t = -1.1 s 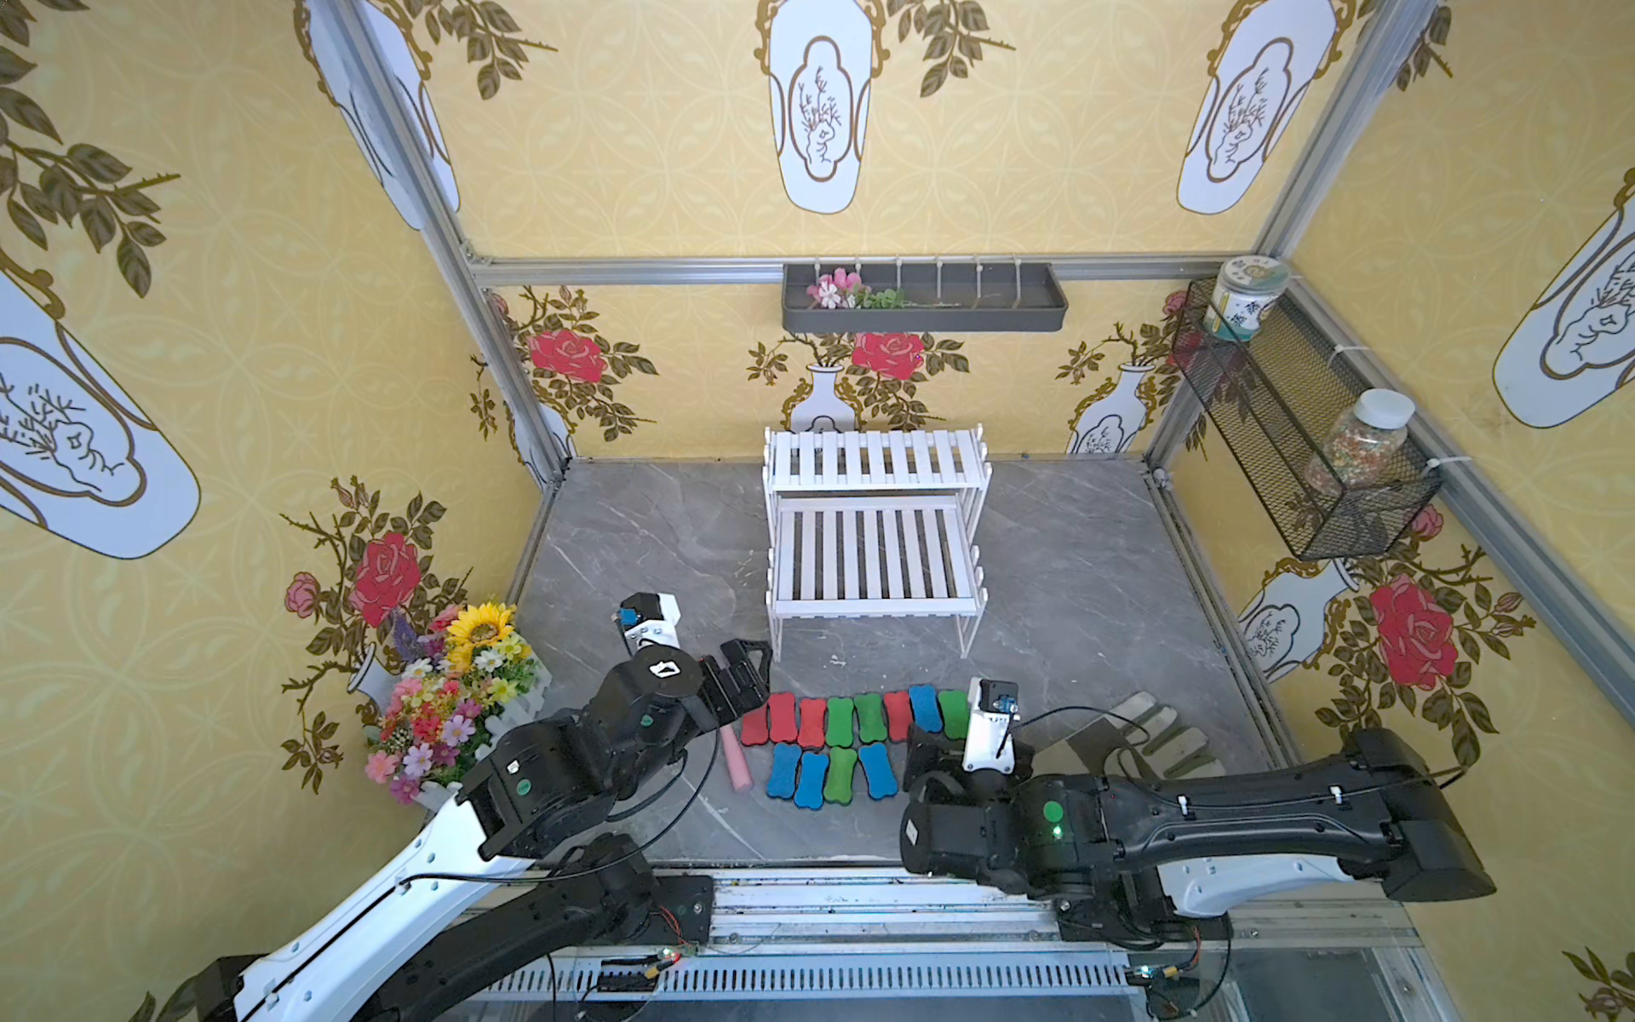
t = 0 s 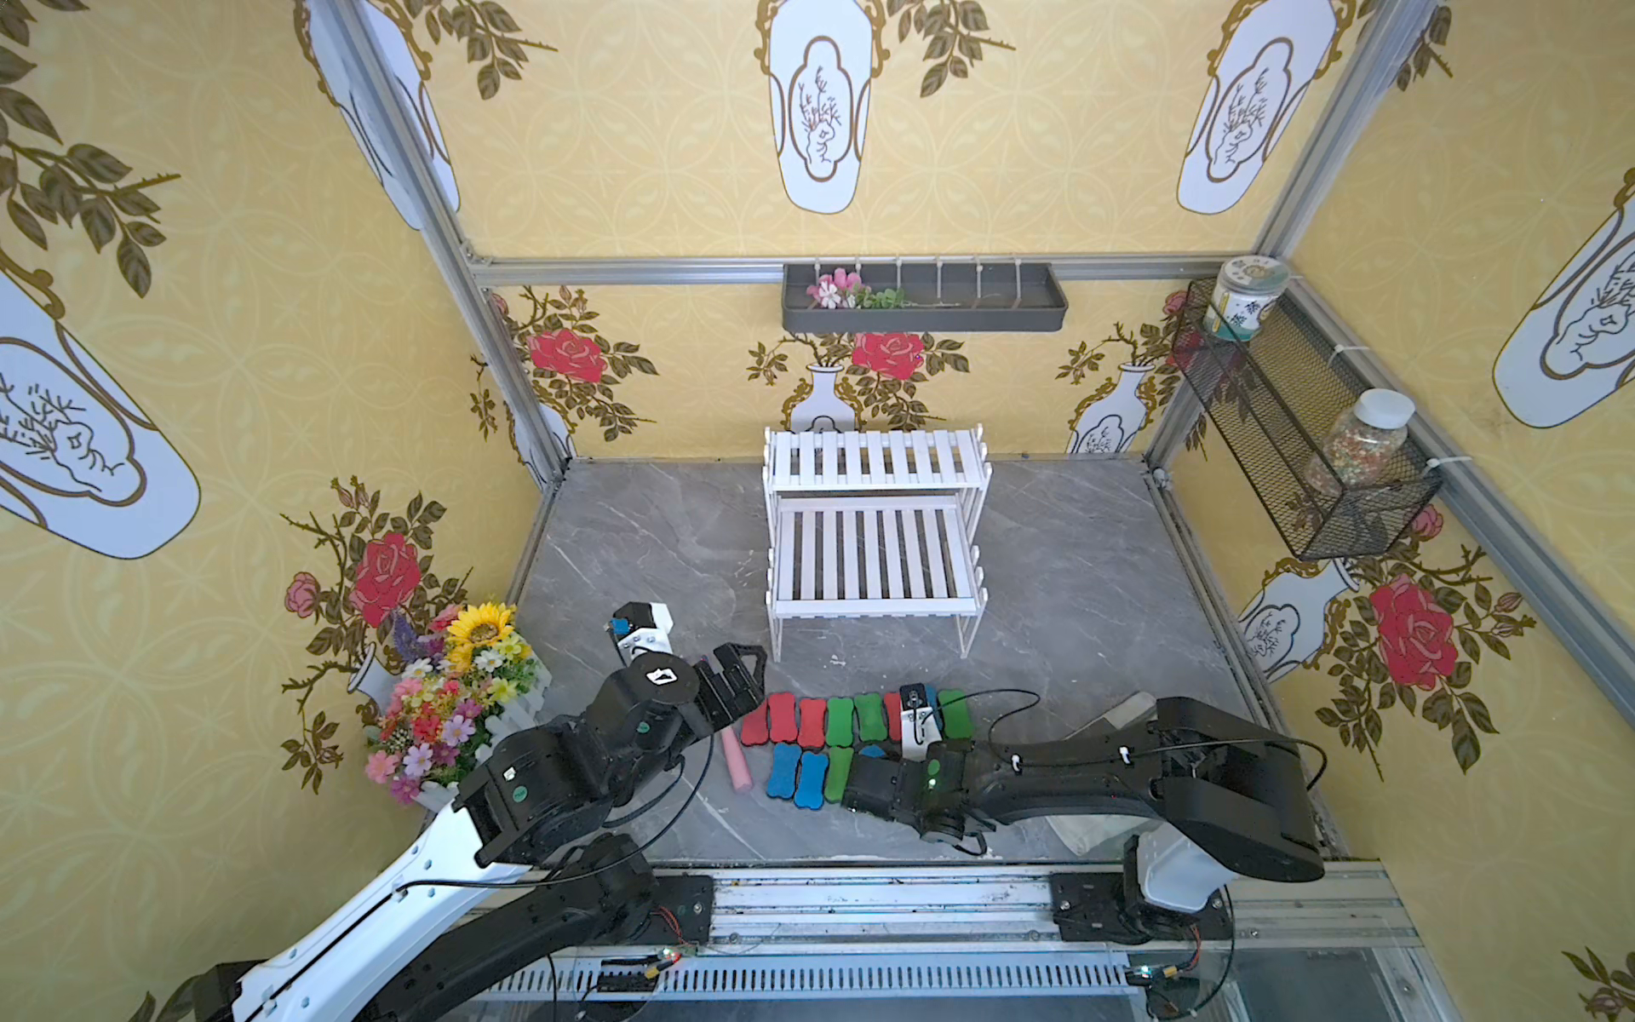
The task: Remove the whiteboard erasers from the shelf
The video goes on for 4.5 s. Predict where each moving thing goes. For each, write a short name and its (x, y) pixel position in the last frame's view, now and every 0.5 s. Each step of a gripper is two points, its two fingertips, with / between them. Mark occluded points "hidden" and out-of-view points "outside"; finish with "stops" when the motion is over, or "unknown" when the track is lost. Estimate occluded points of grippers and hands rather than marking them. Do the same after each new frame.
robot's left gripper: (705, 685)/(764, 653) (688, 656)/(752, 626) (607, 569)/(682, 550) (611, 623)/(676, 610) (600, 631)/(663, 614) stops
robot's right gripper: (892, 768)/(955, 759) (904, 704)/(975, 703) (983, 609)/(1055, 622) (1042, 601)/(1113, 624) (1076, 604)/(1147, 619) (1079, 621)/(1145, 636) (1060, 621)/(1123, 630) stops

